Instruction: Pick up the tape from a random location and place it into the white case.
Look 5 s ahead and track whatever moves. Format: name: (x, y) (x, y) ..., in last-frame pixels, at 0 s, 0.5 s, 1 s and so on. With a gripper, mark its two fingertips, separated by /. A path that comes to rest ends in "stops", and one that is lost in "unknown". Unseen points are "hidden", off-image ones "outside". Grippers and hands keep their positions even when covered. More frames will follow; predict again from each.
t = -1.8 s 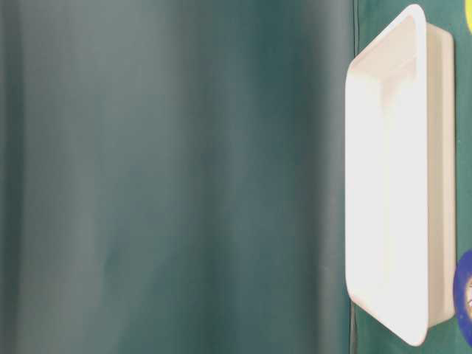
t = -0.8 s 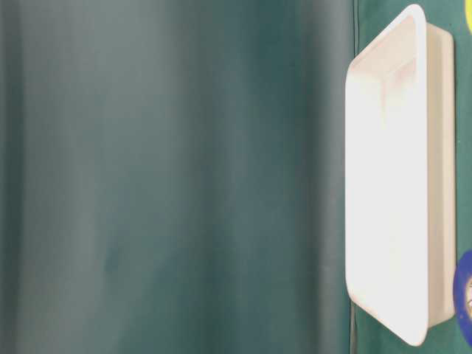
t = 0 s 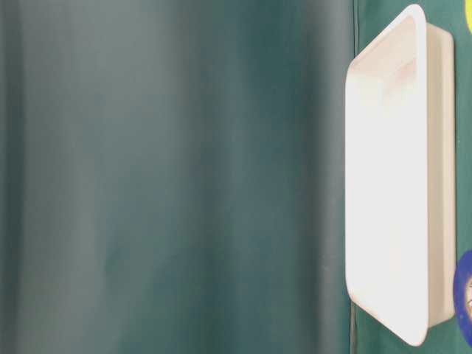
left gripper: outside outside outside (153, 325)/(138, 322) (164, 257)/(150, 252) (198, 248)/(186, 235) (253, 261)/(243, 237) (284, 267)/(267, 242) (314, 273)/(291, 247) (351, 269)/(321, 244) (409, 261)/(366, 238)

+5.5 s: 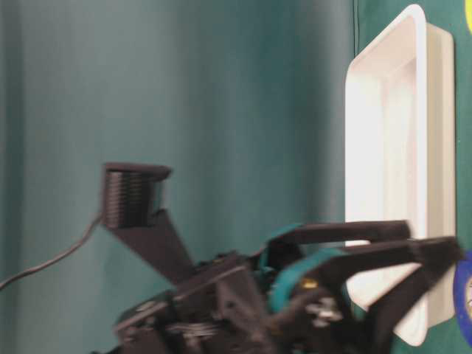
black tape roll: hidden hidden hidden hidden hidden (456, 268) (340, 273) (195, 287) (150, 293) (151, 294) (154, 288)
left gripper: (465, 254)/(411, 232) (471, 254)/(459, 234) outside outside outside (465, 264)/(451, 249) (350, 266)/(337, 252) (218, 272)/(202, 264) (181, 276)/(163, 270) stops

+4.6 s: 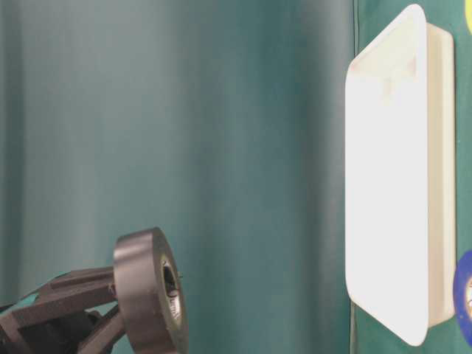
black tape roll: (151, 294) (155, 287) (172, 281) (190, 275) (199, 234) (202, 191) (204, 175) (205, 175) (206, 176) (233, 175) (311, 178)
left gripper: (181, 276)/(164, 271) (181, 274)/(166, 267) (192, 275)/(180, 268) (202, 275)/(195, 269) (209, 237)/(204, 231) (212, 195)/(208, 189) (214, 179)/(210, 174) (215, 179)/(211, 174) (216, 180)/(212, 174) (243, 179)/(239, 174) (322, 183)/(319, 178)

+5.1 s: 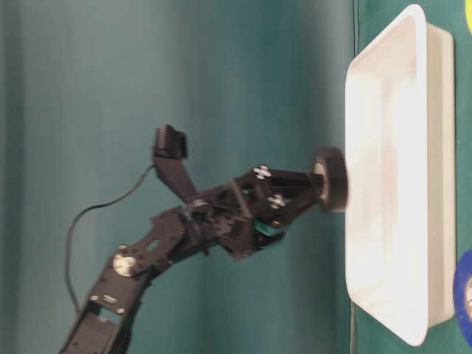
black tape roll: (330, 180) (378, 185) (394, 186) (400, 185) stops
left gripper: (341, 185)/(338, 181) (389, 190)/(386, 186) (399, 187)/(394, 189) (399, 181)/(389, 193) (315, 178)/(303, 195) (273, 187)/(261, 202) (298, 181)/(293, 177) outside outside outside outside

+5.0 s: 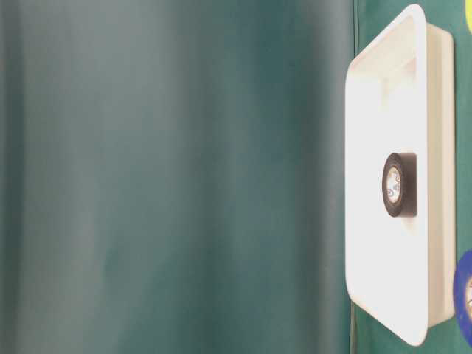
right gripper: outside outside outside (187, 4)/(177, 6) (244, 1)/(235, 4) outside outside outside outside outside outside

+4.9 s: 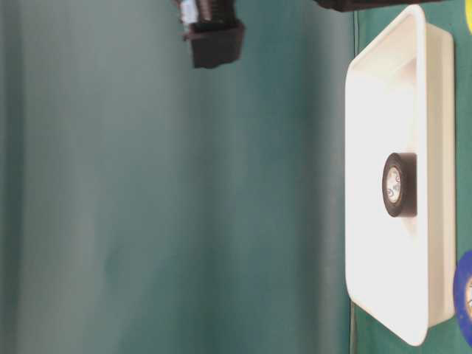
yellow tape roll: (470, 12) (470, 12) (469, 15) (468, 16) (453, 12) (384, 16) (285, 15) (257, 15) (254, 15) stops
right gripper: outside outside outside outside outside (372, 0)/(380, 0) (287, 0)/(295, 0) (259, 0)/(268, 0) (257, 0)/(266, 0) stops

